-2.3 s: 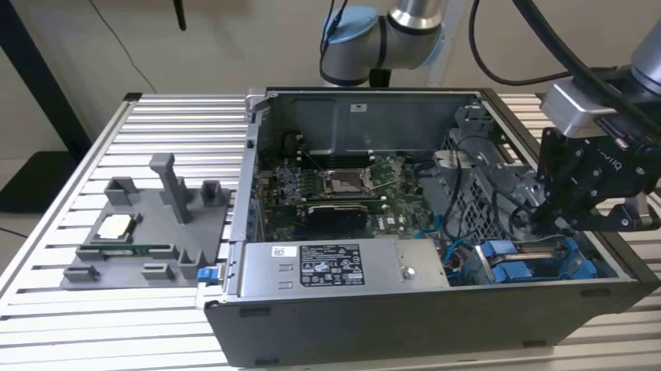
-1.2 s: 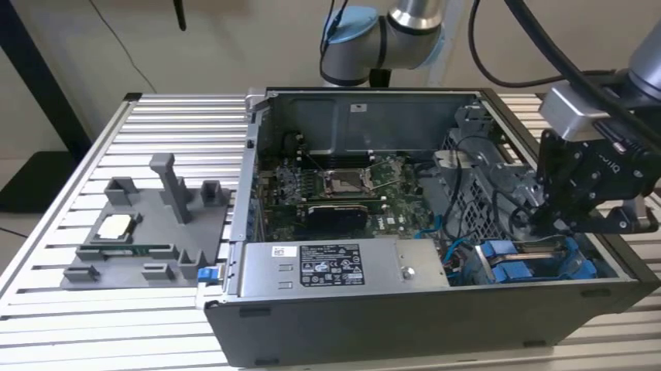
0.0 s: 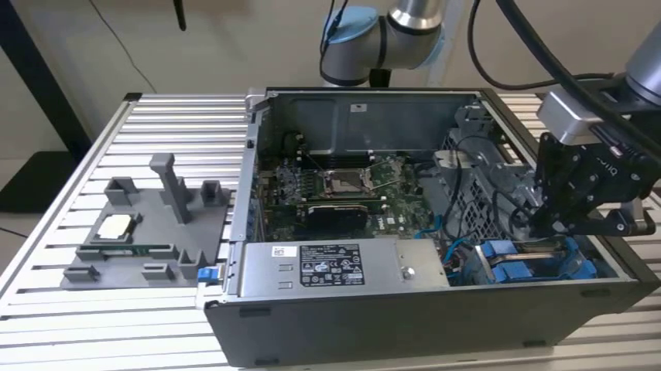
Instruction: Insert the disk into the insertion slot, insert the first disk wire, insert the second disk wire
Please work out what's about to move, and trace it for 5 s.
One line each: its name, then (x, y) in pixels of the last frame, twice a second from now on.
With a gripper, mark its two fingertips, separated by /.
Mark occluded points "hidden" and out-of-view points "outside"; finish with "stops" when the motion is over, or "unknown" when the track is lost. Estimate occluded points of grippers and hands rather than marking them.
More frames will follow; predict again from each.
black disk wire: (516, 215) (516, 215) (517, 215) (518, 214) (520, 213) (521, 212) (523, 211) (524, 211) (524, 210) (527, 209) (531, 208)
gripper: (538, 227)/(543, 234) (538, 228)/(543, 234) (538, 228)/(542, 235) (538, 228)/(543, 235) (542, 230)/(547, 237) (544, 233)/(549, 239) (547, 234)/(551, 241) (548, 236)/(552, 242) (546, 237)/(550, 243) (543, 238)/(548, 246) (547, 227)/(555, 240)

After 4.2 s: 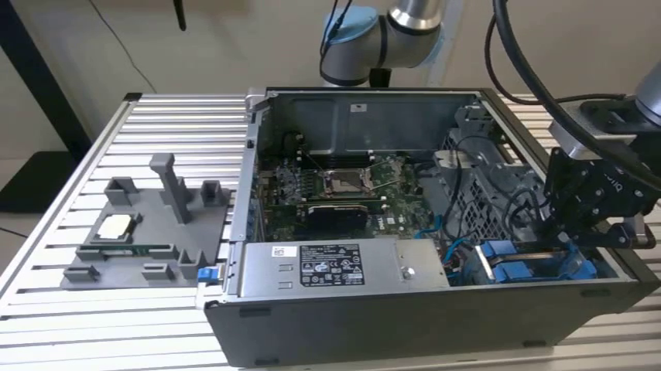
black disk wire: (525, 210) (529, 209) (533, 207) (537, 206) (540, 204) (542, 203) stops
gripper: (545, 238)/(549, 244) (544, 236)/(549, 245) (551, 222)/(559, 235) (560, 209)/(569, 222) (564, 208)/(573, 221) (575, 207)/(584, 219) (577, 202)/(586, 214) (575, 194)/(584, 206) (574, 186)/(583, 198) (580, 183)/(589, 194) (581, 183)/(589, 195)

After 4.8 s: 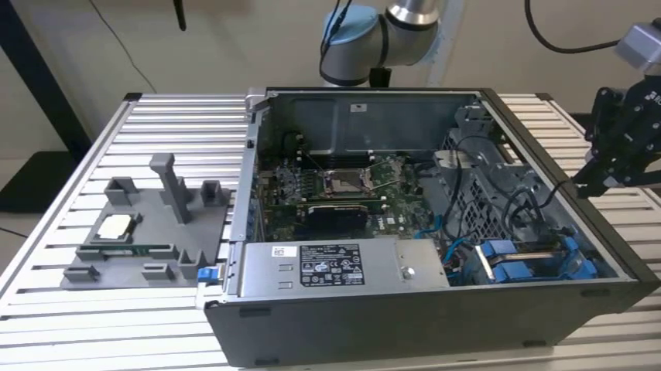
black disk wire: (545, 200) (545, 200) (544, 199) (543, 199) (542, 199) (532, 195) (522, 192) (517, 193) (513, 195) stops
gripper: (582, 182)/(590, 194) (579, 185)/(588, 196) (574, 177)/(582, 189) (578, 188)/(582, 193) (579, 190)/(582, 195) (567, 185)/(570, 189) (553, 185)/(555, 190) (541, 189)/(544, 194) (537, 193)/(539, 198) (533, 196)/(536, 201) (532, 199)/(535, 203)

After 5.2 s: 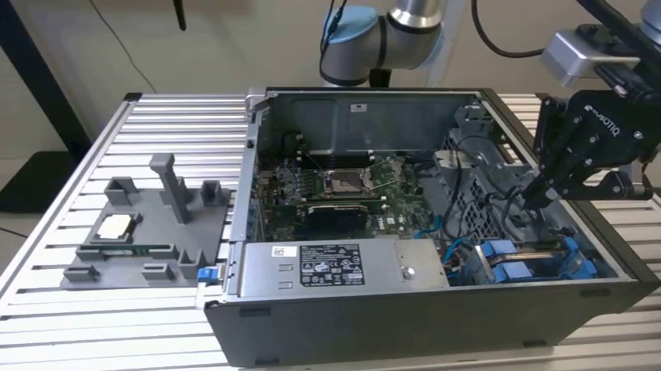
gripper: (532, 199)/(535, 203) (533, 199)/(536, 204) (533, 200)/(536, 205) (531, 205)/(533, 209) (528, 209)/(531, 213) (526, 212)/(529, 217) (528, 217)/(531, 222) (533, 222)/(536, 227) (535, 225)/(538, 229) (536, 228)/(538, 233) (536, 231)/(539, 235)

